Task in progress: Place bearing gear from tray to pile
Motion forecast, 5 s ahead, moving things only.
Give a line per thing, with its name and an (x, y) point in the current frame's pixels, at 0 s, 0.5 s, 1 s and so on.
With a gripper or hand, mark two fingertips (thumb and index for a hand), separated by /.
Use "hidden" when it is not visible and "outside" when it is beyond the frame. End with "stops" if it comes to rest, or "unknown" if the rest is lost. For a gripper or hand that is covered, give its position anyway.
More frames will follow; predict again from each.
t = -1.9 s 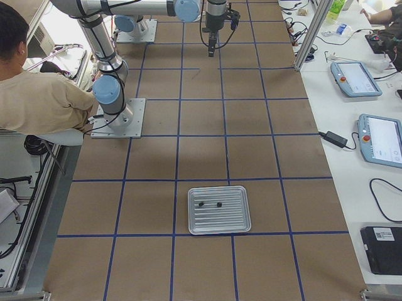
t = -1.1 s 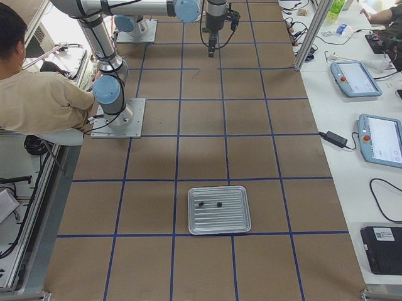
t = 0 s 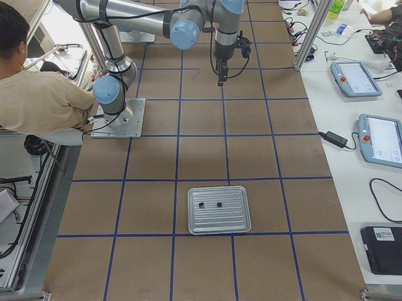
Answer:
robot's right gripper: (218, 71)/(220, 85) (219, 102)/(222, 119) (221, 141)/(226, 159) (224, 170)/(230, 189) (223, 184)/(229, 204) (223, 191)/(228, 208) (222, 193)/(226, 210) (219, 197)/(223, 212) (218, 198)/(222, 212) (219, 200)/(221, 210) (220, 203)/(221, 208)

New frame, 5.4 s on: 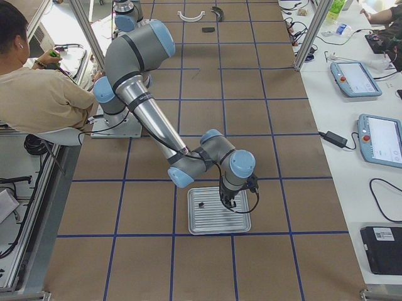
small black bearing gear: (228, 206) (237, 163) (246, 122) (237, 100) (228, 79) (221, 64) (216, 64) (210, 63) hidden hidden hidden
green-handled reacher tool: (45, 58) (50, 60) (55, 61) hidden hidden hidden hidden hidden hidden (67, 77) (59, 65)
hand on the left: (53, 51)/(61, 58) (56, 55)/(64, 61) (58, 58)/(66, 64) (58, 57)/(63, 63) (57, 56)/(61, 63) (59, 55)/(62, 61) (65, 54)/(72, 57) (71, 53)/(81, 54) (72, 59)/(83, 59) (69, 72)/(77, 72) (66, 75)/(72, 74)
robot's right gripper: (223, 196)/(224, 201) (237, 157)/(239, 162) (244, 118)/(245, 122) (239, 90)/(240, 94) (231, 70)/(232, 73) (218, 61)/(218, 64) (208, 61)/(208, 64) (212, 57)/(212, 63) (222, 61)/(223, 73) (229, 84)/(231, 96) (226, 106)/(230, 120)

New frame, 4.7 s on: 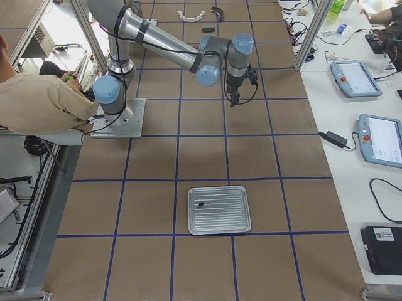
small black bearing gear: (201, 204) (201, 204) (201, 204) (201, 204) (201, 204) (201, 204) (201, 204) (201, 204) (206, 198) (215, 186) (223, 167)
green-handled reacher tool: (67, 77) (54, 57) (40, 38) (17, 42) (5, 45) (11, 45) (17, 45) (20, 38) (21, 34) stops
hand on the left: (67, 78)/(75, 77) (65, 74)/(71, 72) (60, 69)/(65, 67) (26, 54)/(25, 50) (9, 45)/(6, 41) (20, 45)/(16, 41) (30, 46)/(27, 41) (34, 38)/(31, 34) (35, 32)/(31, 29) (37, 33)/(32, 30) (38, 34)/(33, 31)
robot's left gripper: outside outside outside/(212, 1) (216, 11)/(217, 20) (214, 40)/(216, 49) (209, 52)/(209, 61) (207, 55)/(208, 64) (208, 56)/(208, 65) (208, 59)/(208, 65) (208, 62)/(208, 65) (212, 52)/(212, 55)
robot's right gripper: (228, 93)/(232, 106) (224, 116)/(229, 131) (212, 146)/(219, 164) (206, 176)/(214, 193) (206, 193)/(214, 209) (203, 196)/(209, 210) (202, 197)/(207, 210) (202, 201)/(205, 208) (202, 204)/(203, 206) (210, 194)/(211, 197) (226, 166)/(227, 168)

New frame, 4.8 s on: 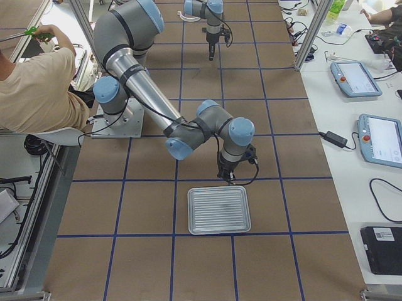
small black bearing gear: (222, 177) (226, 143) (230, 108) (234, 73) (223, 61) (216, 58) (214, 62) stops
green-handled reacher tool: (23, 36) (23, 36) (23, 36) (23, 36) (22, 30) (17, 26) (9, 23) (4, 22) (6, 26) (9, 30) (13, 34)
hand on the left: (38, 34)/(33, 31) (38, 34)/(33, 31) (38, 34)/(33, 31) (38, 34)/(33, 31) (38, 28)/(34, 26) (29, 24)/(25, 21) (13, 21)/(10, 18) (4, 21)/(1, 18) (8, 27)/(4, 23) (12, 31)/(7, 27) (17, 34)/(13, 31)
robot's left gripper: (211, 57)/(211, 60) (212, 38)/(212, 40) (208, 22)/(208, 24) (204, 19)/(204, 21) (204, 18)/(204, 22) (210, 10)/(209, 17) outside/(214, 2) outside outside/(209, 1) (214, 17)/(215, 26) (213, 46)/(214, 55)
robot's right gripper: (221, 175)/(222, 178) (237, 143)/(238, 145) (244, 105)/(245, 107) (234, 70)/(234, 71) (220, 55)/(220, 56) (216, 56)/(215, 58) (215, 56)/(214, 60) (222, 49)/(220, 60) (232, 58)/(231, 70) (230, 61)/(229, 75) (219, 50)/(218, 63)

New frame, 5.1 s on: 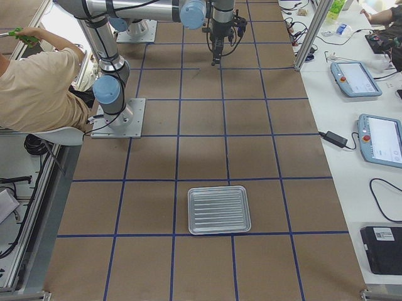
green-handled reacher tool: (14, 35) hidden hidden hidden hidden hidden hidden hidden hidden (18, 13) (18, 13)
hand on the left: (19, 34)/(14, 32) (9, 32)/(7, 28) (0, 30)/(0, 24) outside outside outside outside outside outside (31, 12)/(24, 9) (32, 12)/(26, 9)
robot's left gripper: (213, 50)/(214, 59) (212, 57)/(213, 66) (212, 62)/(212, 65) (214, 60)/(214, 62) (217, 35)/(217, 37) (211, 15)/(211, 17) (205, 16)/(204, 17) (202, 18)/(201, 20) (203, 12)/(202, 20) outside/(209, 2) outside
robot's right gripper: (218, 50)/(217, 63) (217, 48)/(215, 60) (215, 44)/(214, 57) (215, 43)/(214, 56) (214, 43)/(213, 55) (214, 44)/(213, 56) (214, 44)/(212, 57) (213, 45)/(212, 57) stops

